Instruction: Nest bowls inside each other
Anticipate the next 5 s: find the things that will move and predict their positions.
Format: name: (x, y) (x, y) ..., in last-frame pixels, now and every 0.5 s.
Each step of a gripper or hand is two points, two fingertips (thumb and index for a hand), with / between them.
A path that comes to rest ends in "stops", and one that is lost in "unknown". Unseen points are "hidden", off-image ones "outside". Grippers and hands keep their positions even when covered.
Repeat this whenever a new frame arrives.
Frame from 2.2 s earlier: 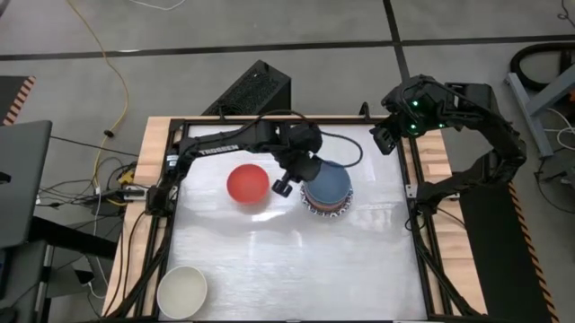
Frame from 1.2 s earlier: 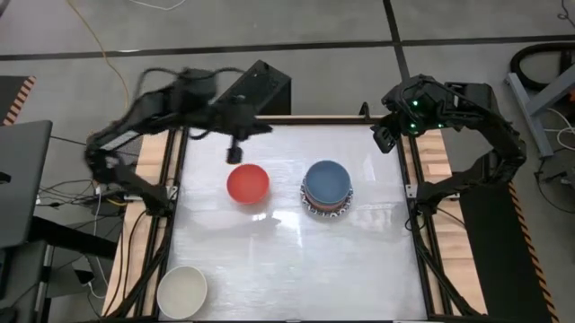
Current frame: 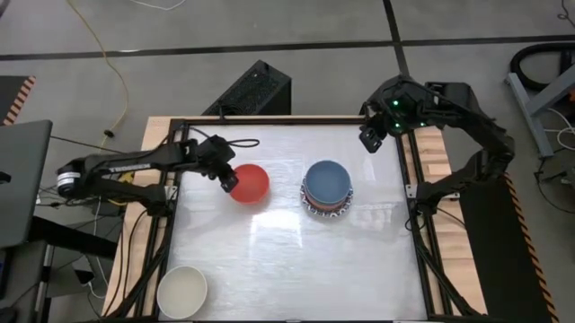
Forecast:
red bowl: (248, 184) (253, 184) (258, 183) (279, 162) (301, 155) (314, 165) (321, 176) (326, 179) stops
robot's left gripper: (232, 167)/(237, 173) (233, 173)/(238, 179) (245, 180)/(245, 180) (274, 143)/(274, 143) (291, 142)/(291, 142) (309, 149)/(309, 149) (312, 163)/(312, 163) (318, 162)/(322, 168) (313, 154)/(318, 162) (291, 135)/(296, 143) (234, 121)/(238, 133)
robot's right gripper: (359, 128)/(364, 122) (358, 129)/(364, 123) (358, 129)/(364, 123) (362, 120)/(368, 115) (366, 113)/(373, 108) (367, 112)/(373, 107) (366, 113)/(373, 108) (367, 115)/(374, 110) (367, 115)/(373, 110) (355, 119)/(360, 113) (310, 141)/(314, 134)

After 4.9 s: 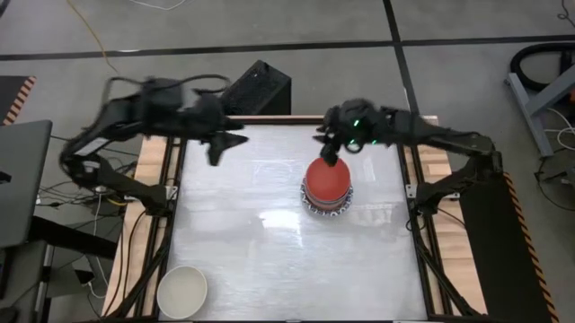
cream bowl: (181, 293) (181, 293) (181, 293) (181, 293) (181, 293) (181, 293) (189, 284) (229, 239) (268, 194) (302, 160) (314, 167)
robot's left gripper: (246, 126)/(249, 137) (216, 124)/(221, 135) (220, 157)/(224, 169) (200, 221)/(200, 235) (196, 251)/(194, 264) (193, 259)/(192, 272) (192, 266)/(193, 269) (224, 232)/(224, 232) (266, 176)/(266, 176) (293, 156)/(293, 156) (313, 168)/(313, 168)
robot's right gripper: (314, 137)/(318, 130) (311, 150)/(315, 144) (314, 155)/(318, 150) (318, 135)/(323, 129) (323, 133)/(328, 127) (322, 136)/(327, 130) (321, 137)/(326, 132) (336, 126)/(342, 121) (352, 133)/(359, 129) stops

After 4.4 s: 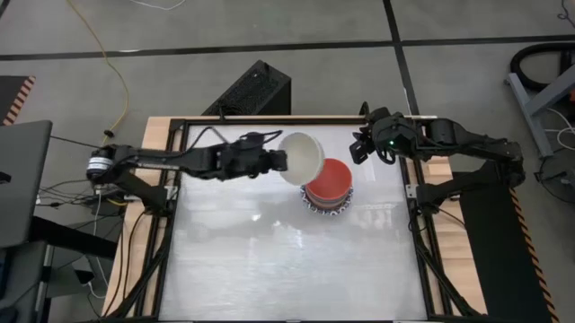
cream bowl: (300, 159) (312, 166) (323, 173) (326, 176) stops
robot's left gripper: (287, 155)/(287, 155) (311, 166)/(311, 166) (312, 167)/(312, 167) (311, 168)/(311, 168) (312, 167)/(315, 169) (310, 167)/(319, 172) (311, 167)/(317, 170) (313, 170)/(314, 170) (313, 169)/(316, 171) (312, 167)/(320, 172) (306, 165)/(314, 171)
robot's right gripper: (353, 134)/(359, 130) (354, 135)/(361, 130) (348, 149)/(354, 143) (341, 164)/(346, 158) (346, 165)/(351, 160) (347, 165)/(353, 160) (344, 162)/(350, 157) (339, 161)/(344, 155) (337, 162)/(342, 155) (336, 169)/(341, 163) (335, 171)/(340, 165)

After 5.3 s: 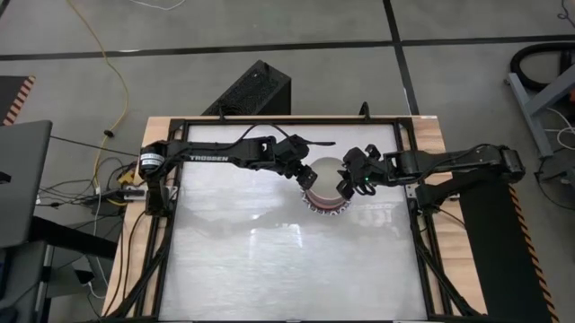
robot's left gripper: (304, 165)/(312, 172) (310, 155)/(317, 163) (307, 149)/(311, 159) (274, 127)/(277, 140) (256, 146)/(257, 159) (250, 162)/(253, 169) (250, 174)/(253, 181) (222, 156)/(224, 163) (223, 164)/(225, 171) (218, 168)/(219, 174) (216, 172)/(216, 179)
robot's right gripper: (337, 172)/(342, 166) (337, 171)/(342, 166) (337, 161)/(341, 156) (366, 148)/(369, 142) (386, 150)/(388, 145) (374, 166)/(377, 162) (369, 178)/(375, 175) (358, 174)/(362, 169) (403, 144)/(403, 138) (412, 146)/(412, 140) (393, 157)/(393, 151)

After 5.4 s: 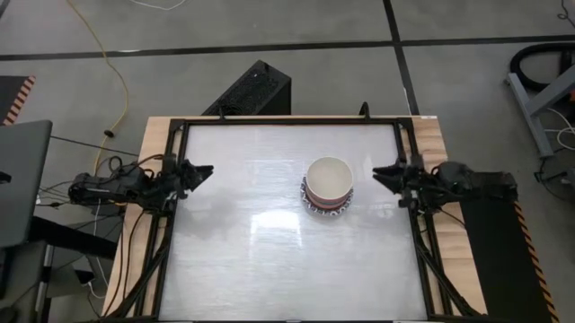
robot's left gripper: (213, 167)/(213, 172) (215, 171)/(215, 175) (217, 184)/(215, 195) (217, 195)/(216, 205) (211, 195)/(211, 204) stops
robot's right gripper: (372, 175)/(372, 169) (366, 191)/(365, 186) (361, 194)/(361, 193) stops

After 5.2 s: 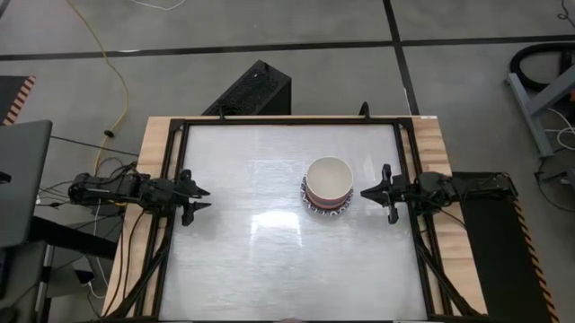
red bowl: (328, 181) (328, 181) (328, 181) (328, 181) (315, 192) (284, 220) hidden hidden hidden hidden (222, 302)
cream bowl: (329, 179) (329, 179) (329, 179) (328, 179) (313, 191) (277, 223) hidden hidden hidden hidden (213, 307)
blue bowl: (327, 183) (327, 183) (327, 183) (327, 183) (317, 193) (292, 219) hidden hidden hidden hidden (230, 297)
pink bowl: (326, 187) (326, 187) (326, 187) (326, 187) (318, 196) (297, 219) hidden hidden hidden hidden (241, 291)
orange bowl: (326, 190) (326, 190) (326, 190) (326, 190) (320, 199) (304, 221) hidden hidden (242, 176) (219, 164) (206, 156)
blue and white patterned bowl: (326, 193) (326, 193) (326, 193) (326, 193) (319, 201) (300, 222) (293, 231) stops
hand on the left: outside outside outside (297, 195)/(284, 183) (315, 173)/(303, 174) outside outside outside outside outside outside
hand on the right: outside outside outside (344, 209)/(359, 204) (340, 203)/(352, 187) outside outside outside (271, 192)/(284, 183) (298, 220)/(311, 210) (314, 237)/(327, 227)

